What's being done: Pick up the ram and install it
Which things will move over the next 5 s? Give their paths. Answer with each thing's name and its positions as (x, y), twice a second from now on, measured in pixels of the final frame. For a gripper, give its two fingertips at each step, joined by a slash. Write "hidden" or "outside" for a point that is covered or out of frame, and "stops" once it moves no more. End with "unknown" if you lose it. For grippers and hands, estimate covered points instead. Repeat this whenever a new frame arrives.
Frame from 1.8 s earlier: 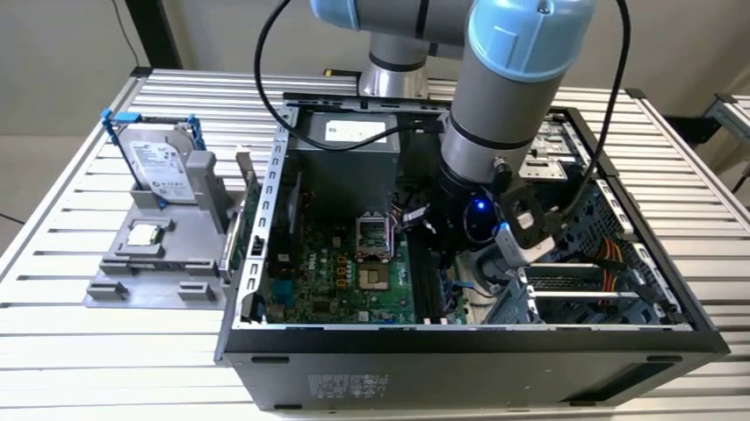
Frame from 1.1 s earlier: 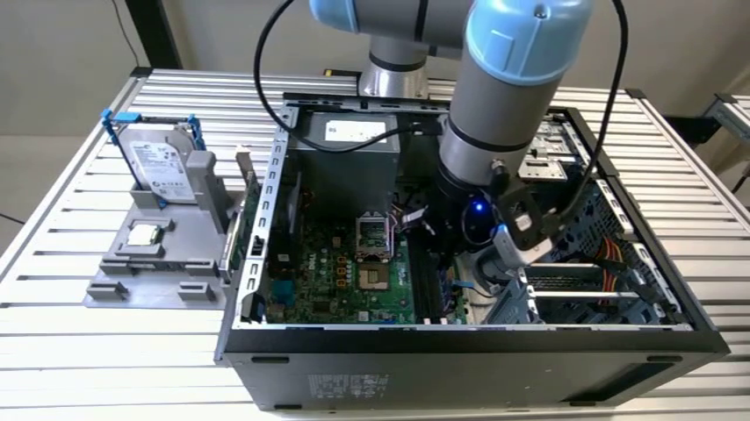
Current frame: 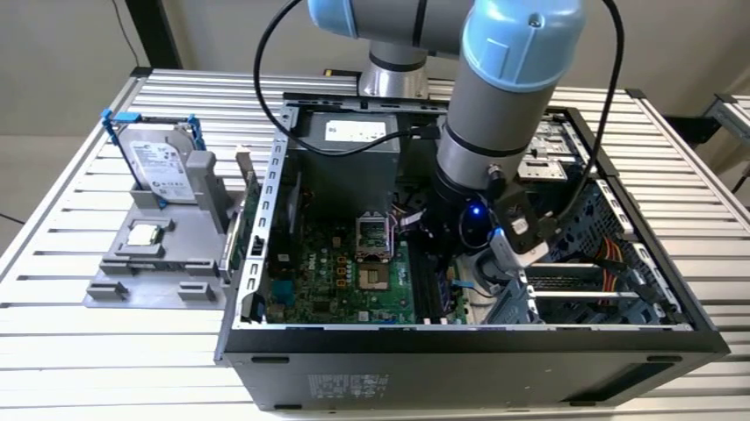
gripper: (440, 267)/(440, 267) (440, 267)/(440, 267) (440, 267)/(440, 267) (439, 267)/(439, 267) (439, 267)/(439, 267) (438, 267)/(438, 267) (438, 268)/(438, 268) (437, 270)/(437, 270) (471, 265)/(407, 264) (472, 262)/(407, 261) (475, 256)/(409, 254)

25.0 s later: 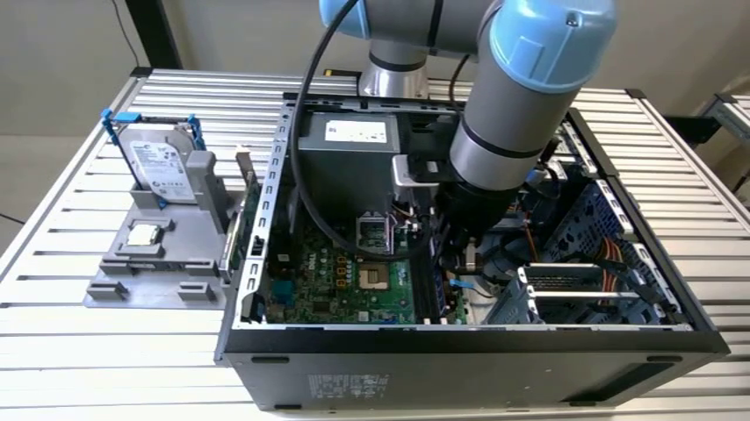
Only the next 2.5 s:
gripper: (440, 267)/(440, 267) (439, 270)/(439, 270) (441, 264)/(441, 264) (444, 255)/(444, 255) (446, 249)/(446, 249) (448, 244)/(448, 244)

